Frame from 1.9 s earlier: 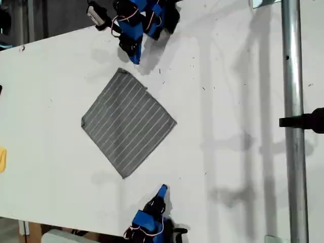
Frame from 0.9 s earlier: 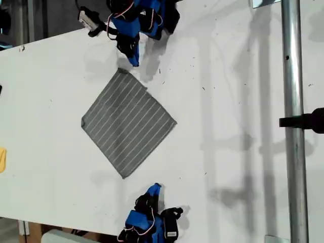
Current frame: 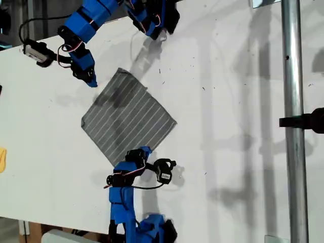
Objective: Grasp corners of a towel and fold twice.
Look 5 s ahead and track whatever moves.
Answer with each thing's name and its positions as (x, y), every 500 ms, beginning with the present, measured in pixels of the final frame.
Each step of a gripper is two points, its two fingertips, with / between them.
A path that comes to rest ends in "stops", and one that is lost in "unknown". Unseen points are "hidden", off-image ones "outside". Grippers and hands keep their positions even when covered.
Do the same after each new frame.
gray striped towel: (127, 123) (127, 123) (127, 123) (130, 124) (137, 127) (140, 133) (141, 137) stops
robot's left gripper: (148, 147)/(148, 147) (145, 141)/(145, 141) (149, 140)/(149, 140) (150, 143)/(150, 143) (153, 166)/(153, 166) (150, 163)/(149, 162) (149, 183)/(149, 182) (153, 196)/(153, 195) (156, 191)/(156, 189) (158, 186)/(158, 184) (158, 186)/(158, 185)
robot's right gripper: (93, 85)/(93, 85) (98, 98)/(98, 98) (109, 100)/(109, 100) (113, 96)/(113, 96) (132, 91)/(132, 91) (127, 92)/(127, 92) (127, 68)/(127, 68) (134, 62)/(132, 54) (140, 77)/(136, 68) (151, 87)/(146, 77) (154, 94)/(154, 94)

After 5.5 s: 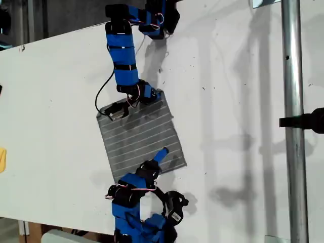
gray striped towel: (141, 138) (142, 137) (142, 137) (143, 137) (150, 135) (141, 139) (131, 139) stops
robot's left gripper: (159, 166)/(166, 153) (169, 163)/(176, 151) (174, 161)/(174, 159) (172, 160)/(172, 160) (174, 168)/(174, 168) (141, 171)/(141, 171) (125, 173)/(125, 173) (133, 172)/(133, 172) (138, 176)/(142, 165) (133, 186)/(134, 172) (164, 199)/(165, 189)
robot's right gripper: (154, 95)/(154, 94) (154, 94)/(154, 94) (154, 93)/(154, 93) (152, 97)/(152, 97) (155, 94)/(155, 94) (124, 110)/(124, 110) (105, 111)/(105, 111) (120, 107)/(120, 107) (128, 106)/(125, 102) (121, 85)/(117, 70) (128, 62)/(131, 44)

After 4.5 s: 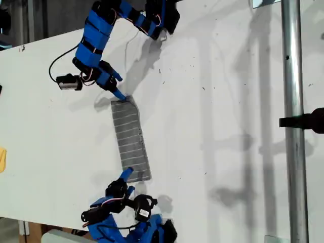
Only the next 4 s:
gray striped towel: (131, 140) (131, 140) (131, 140) (131, 140) (131, 141) (138, 116) (146, 97) (147, 102) (147, 103)
robot's left gripper: (133, 187)/(135, 174) (166, 199)/(167, 191) (173, 191)/(173, 190) (170, 189)/(170, 188) (170, 189)/(170, 188) (170, 189)/(170, 188) (170, 189)/(170, 188) (171, 190)/(171, 188) (169, 189)/(169, 186)
robot's right gripper: (120, 83)/(117, 68) (129, 61)/(132, 44) (124, 66)/(126, 49) (118, 90)/(118, 74) (126, 106)/(126, 98) (132, 87)/(132, 87) (133, 73)/(133, 72) (135, 107)/(135, 97) (118, 85)/(118, 85)

